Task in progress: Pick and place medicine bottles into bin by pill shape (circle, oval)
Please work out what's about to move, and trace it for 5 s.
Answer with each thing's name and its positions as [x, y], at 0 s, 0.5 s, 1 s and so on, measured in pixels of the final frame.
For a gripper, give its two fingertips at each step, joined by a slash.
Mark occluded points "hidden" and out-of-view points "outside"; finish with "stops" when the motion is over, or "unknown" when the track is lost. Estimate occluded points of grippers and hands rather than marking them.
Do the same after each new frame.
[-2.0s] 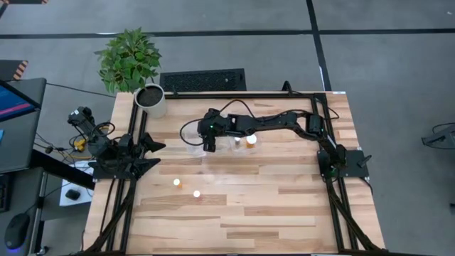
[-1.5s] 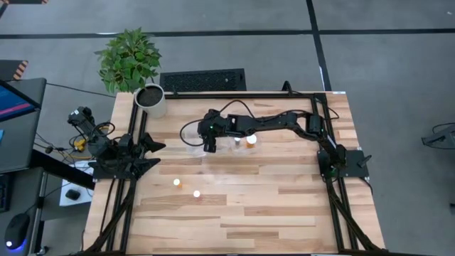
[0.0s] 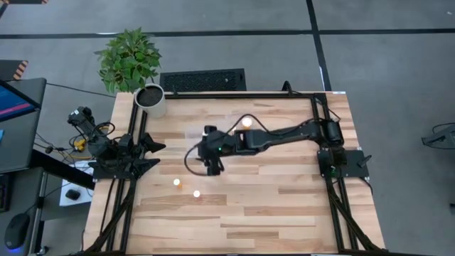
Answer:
robot's right gripper: [196, 156]/[196, 144] [194, 179]/[192, 166] [195, 187]/[193, 174] [196, 189]/[195, 176] [198, 189]/[197, 177] [199, 190]/[198, 178] [200, 196]/[198, 182] [197, 202]/[195, 188] stops

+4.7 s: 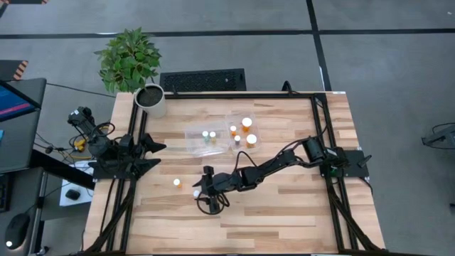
pink medicine bottle with white cap: [197, 195] [197, 195] [196, 193] [205, 164] [206, 144] [198, 141] [197, 143] stops
robot's right gripper: [195, 200]/[193, 187] [196, 198]/[195, 189] [195, 195]/[195, 190] [194, 181]/[194, 176] [204, 140]/[205, 135] [195, 143]/[195, 138] [196, 143]/[197, 138] [196, 144]/[197, 140] [196, 144]/[197, 139] [196, 146]/[198, 136] [194, 141]/[196, 131]

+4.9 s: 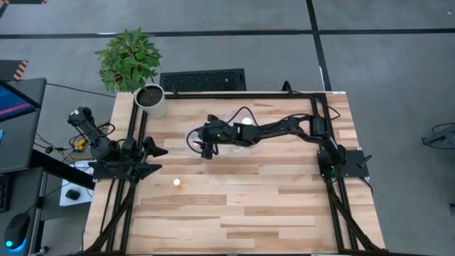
robot's left gripper: [168, 152]/[161, 166] [172, 166]/[170, 178] [175, 173]/[175, 186] [176, 175]/[174, 188] [174, 166]/[170, 183] [174, 164]/[170, 181] stops
robot's right gripper: [193, 142]/[195, 132] [207, 143]/[208, 131] [217, 161]/[216, 149] [192, 189]/[191, 178] [178, 197]/[177, 185] [175, 189]/[175, 178] [175, 187]/[175, 176] [176, 187]/[176, 176] [175, 187]/[175, 176] [176, 187]/[176, 177] [175, 184]/[176, 180]

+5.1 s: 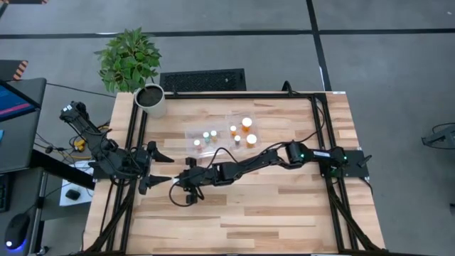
orange medicine bottle with white cap: [176, 182] [187, 175] [208, 149] [213, 141] [207, 144] [208, 144] [209, 144] [210, 144] [210, 144] [211, 144] hidden
robot's left gripper: [174, 161]/[171, 178] [174, 161]/[171, 178] [173, 158]/[172, 174] [173, 153]/[173, 169] stops
robot's right gripper: [175, 184]/[175, 180] [183, 181]/[183, 175] [213, 153]/[214, 147] [206, 142]/[208, 137] [204, 144]/[206, 140] [205, 144]/[207, 139] [206, 143]/[209, 139] [208, 144]/[210, 139] [207, 144]/[210, 138] [207, 146]/[210, 138] [202, 146]/[206, 138]

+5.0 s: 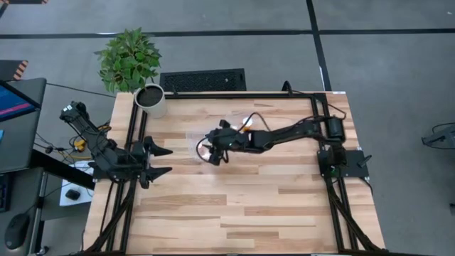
robot's left gripper: [173, 153]/[172, 168] [165, 139]/[164, 154] [160, 137]/[158, 150] [170, 151]/[168, 164] [173, 156]/[170, 168] [174, 158]/[172, 171] [171, 163]/[165, 180] [169, 172]/[160, 188] [172, 167]/[165, 183] stops
robot's right gripper: [202, 146]/[206, 138] [234, 123]/[237, 112] [293, 126]/[295, 116] [292, 141]/[293, 132] [283, 150]/[283, 142] stops

